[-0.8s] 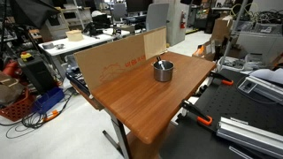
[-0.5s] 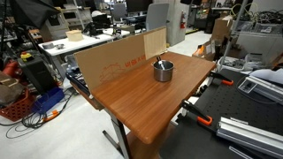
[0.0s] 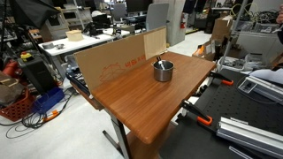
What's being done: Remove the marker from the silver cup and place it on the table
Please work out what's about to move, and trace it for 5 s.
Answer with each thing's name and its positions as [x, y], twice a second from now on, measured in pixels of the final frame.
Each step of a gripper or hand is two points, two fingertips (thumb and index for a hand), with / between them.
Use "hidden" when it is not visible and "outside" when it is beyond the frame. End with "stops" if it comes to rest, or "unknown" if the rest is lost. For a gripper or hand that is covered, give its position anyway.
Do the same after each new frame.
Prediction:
black and white marker: [162, 67] [162, 67] [162, 67] [162, 67] [162, 67] [162, 67] [162, 67] [162, 67] [160, 62] [159, 49] [157, 61]
human hand holding a white controller: [281, 11]/[278, 15] [266, 20]/[262, 22] [256, 27]/[251, 29] [249, 33]/[244, 36] [247, 38]/[242, 41] [247, 40]/[242, 42] [249, 38]/[244, 40] [252, 35]/[247, 38] [257, 22]/[251, 25] [256, 20]/[250, 23] [246, 31]/[240, 35]
gripper: [198, 11]/[189, 13] [191, 28]/[180, 31] [177, 39]/[164, 42] [168, 47]/[155, 50] [166, 53]/[152, 57] [165, 58]/[152, 62] [160, 60]/[154, 62] [158, 60]/[155, 61] [156, 54]/[153, 55] [154, 40]/[151, 40] [152, 51]/[148, 52]

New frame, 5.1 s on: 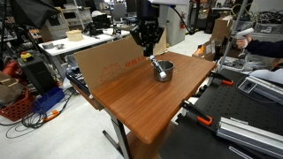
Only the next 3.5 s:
black and white marker: [156, 65] [153, 81] [152, 91] [153, 91] [153, 92] stops
human hand holding a white controller: [244, 35]/[237, 39] [239, 43]/[233, 47] [237, 49]/[230, 53] [237, 48]/[231, 52] [237, 47]/[231, 51] [239, 42]/[232, 46] [247, 28]/[239, 32] [251, 22]/[242, 27]
gripper: [151, 56]/[147, 57] [148, 74]/[145, 75] [147, 84]/[144, 85] [149, 85]/[142, 88] [151, 80]/[135, 87] [150, 78]/[133, 85] [141, 65]/[123, 71] [139, 48]/[120, 53]

